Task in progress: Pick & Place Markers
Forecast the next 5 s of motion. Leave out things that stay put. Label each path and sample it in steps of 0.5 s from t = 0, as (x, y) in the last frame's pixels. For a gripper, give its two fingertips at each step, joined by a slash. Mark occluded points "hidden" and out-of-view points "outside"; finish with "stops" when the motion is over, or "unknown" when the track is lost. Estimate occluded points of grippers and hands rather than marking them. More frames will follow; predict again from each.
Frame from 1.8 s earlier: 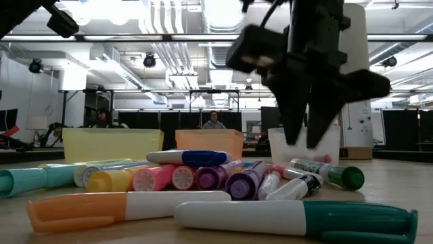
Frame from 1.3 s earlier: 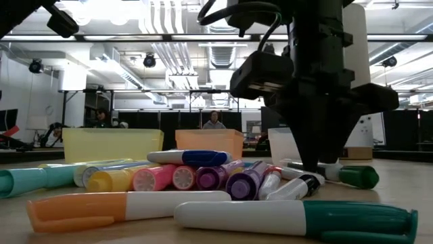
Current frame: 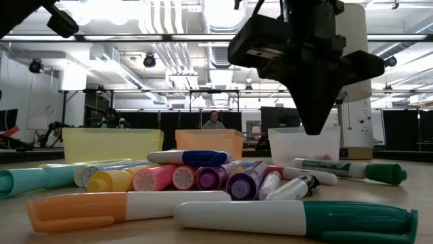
green dry-erase marker: (348, 171) (355, 169) (343, 171) (341, 168) (325, 138) (305, 115) (305, 117) (309, 147) (309, 154) stops
robot's right gripper: (314, 135)/(315, 135) (325, 143)/(342, 140) (316, 159)/(333, 158) (328, 175)/(338, 174) (313, 145)/(318, 146) (293, 97)/(297, 98) (300, 121)/(304, 121) (312, 134)/(317, 133) (303, 131)/(317, 129) (267, 96)/(281, 100) (222, 61)/(235, 74)

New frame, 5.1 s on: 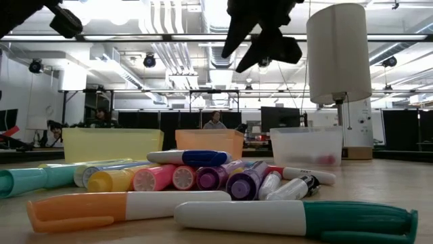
white marker with purple cap: hidden hidden hidden hidden hidden (203, 157) (205, 157) (205, 156) (206, 133) (208, 104) (210, 113)
white marker with dark blue cap: (189, 158) (189, 158) (189, 158) (189, 158) (189, 158) (183, 159) (194, 170) (204, 178) (210, 183) (218, 189) (218, 189)
white marker with orange cap: (127, 209) (127, 209) (127, 209) (127, 209) (127, 209) (127, 209) (131, 208) (134, 207) (137, 207) (140, 206) (140, 206)
robot's left gripper: outside (114, 28)/(114, 28) (126, 66)/(126, 66) (131, 82)/(131, 82) (132, 79)/(132, 79) (133, 80)/(133, 80) (133, 80)/(133, 80) (133, 79)/(133, 79) (139, 52)/(139, 52) (137, 16)/(137, 16) (132, 0)/(132, 0)
robot's right gripper: (224, 59)/(237, 72) (253, 65)/(258, 76) (267, 104)/(271, 108) (237, 94)/(238, 100) (226, 113)/(226, 119) (191, 149)/(195, 153) (198, 161)/(201, 163) (201, 165)/(202, 165) (192, 129)/(193, 130) (204, 102)/(205, 102) (209, 111)/(210, 111)

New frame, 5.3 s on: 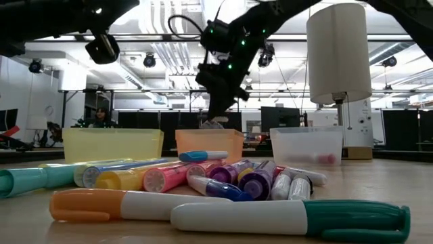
white marker with purple cap: (211, 119) (214, 135) hidden hidden hidden hidden hidden hidden hidden hidden hidden
white marker with light blue cap: (204, 156) (204, 156) (204, 156) (204, 156) (204, 156) (204, 156) (202, 155) (200, 155) (197, 154) (201, 146) (206, 135)
robot's right gripper: (209, 120)/(209, 120) (210, 142)/(212, 142) (211, 144)/(216, 144) (210, 130)/(214, 130) (201, 103)/(200, 103) (207, 109)/(202, 110) (210, 130)/(202, 129) (217, 152)/(209, 149) (220, 161)/(215, 159) (207, 137)/(206, 137) (206, 121)/(206, 121)

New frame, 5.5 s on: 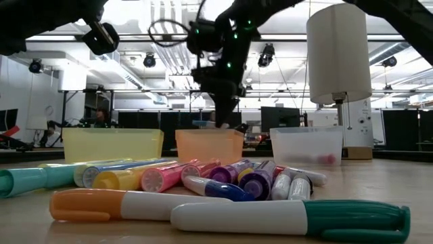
white marker with teal cap: (260, 167) (260, 167) (260, 167) (260, 167) (260, 167) (260, 167) (260, 167) (260, 167) (260, 167) (260, 167) (223, 110)
robot's right gripper: (218, 126)/(219, 126) (223, 137)/(224, 137) (224, 147)/(226, 147) (226, 134)/(229, 134) (228, 103)/(230, 103) (233, 97)/(238, 99) (258, 125)/(267, 127) (248, 147)/(259, 149) (263, 170)/(272, 170) (264, 169)/(265, 169) (224, 112)/(226, 112)

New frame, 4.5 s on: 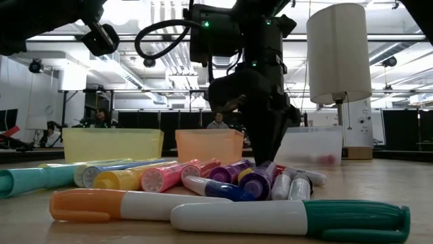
white marker with teal cap: (260, 167) (223, 110) (220, 107) hidden hidden hidden hidden hidden hidden hidden hidden
robot's right gripper: (264, 169)/(265, 169) (224, 112)/(226, 112) (220, 108)/(221, 109) (223, 129)/(224, 129) (225, 147)/(226, 147) (218, 142)/(225, 144) (214, 98)/(220, 102) (236, 82)/(242, 87) (290, 119)/(299, 121) (287, 134)/(300, 137) (288, 160)/(302, 161)

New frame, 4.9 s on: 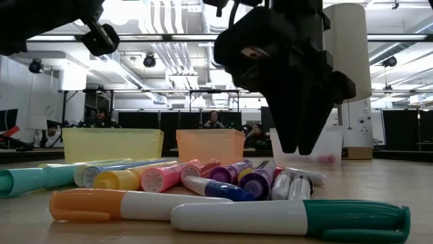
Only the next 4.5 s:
white marker with red cap: (296, 175) (297, 175) (298, 175) (273, 136) (225, 104) (218, 119) (218, 140) hidden hidden hidden
robot's right gripper: (292, 153)/(305, 155) (296, 179)/(308, 178) (300, 179)/(302, 178) (275, 132)/(277, 133) (223, 101)/(225, 101) (216, 119)/(217, 119) (218, 148)/(219, 148) (214, 148)/(219, 147) (206, 122)/(215, 123) (216, 108)/(223, 110)

